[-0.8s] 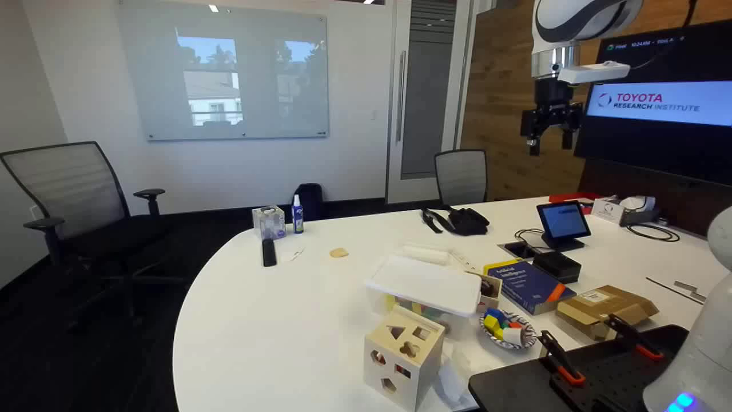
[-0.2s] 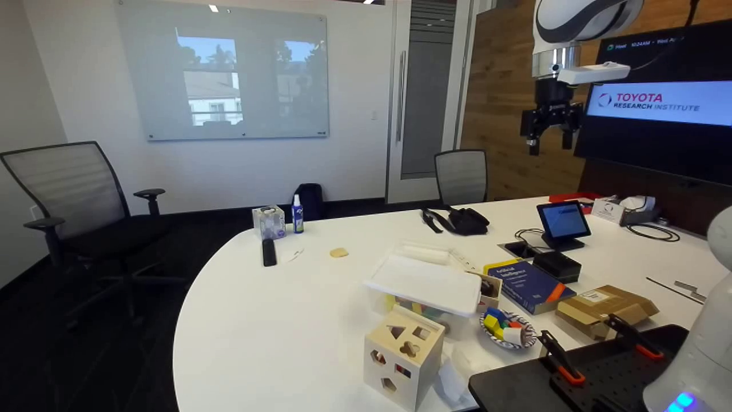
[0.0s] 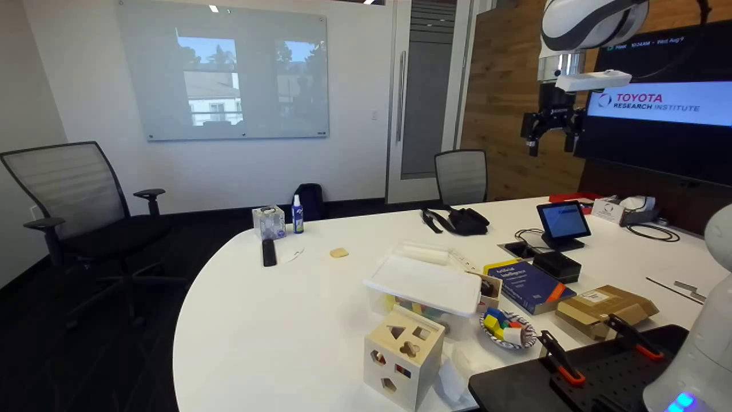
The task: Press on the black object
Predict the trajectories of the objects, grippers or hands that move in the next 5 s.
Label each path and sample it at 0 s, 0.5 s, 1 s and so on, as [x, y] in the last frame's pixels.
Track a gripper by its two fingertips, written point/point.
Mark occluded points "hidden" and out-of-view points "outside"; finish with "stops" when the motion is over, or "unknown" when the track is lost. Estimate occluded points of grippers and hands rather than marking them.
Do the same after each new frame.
gripper: [565, 152]/[533, 156] [584, 178]/[551, 175] [572, 202]/[544, 191] [573, 211]/[548, 200] [578, 222]/[554, 210] [573, 236]/[551, 225] [566, 248]/[553, 241] [557, 249]/[557, 249] [556, 257]/[556, 257] stops

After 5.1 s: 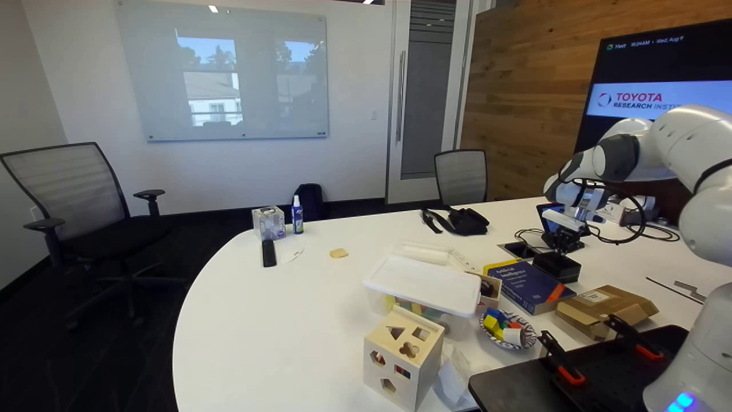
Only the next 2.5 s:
gripper: [558, 259]/[558, 259] [558, 259]/[558, 259] [558, 259]/[558, 259] [546, 251]/[546, 251] [538, 231]/[533, 229] [542, 223]/[520, 218]

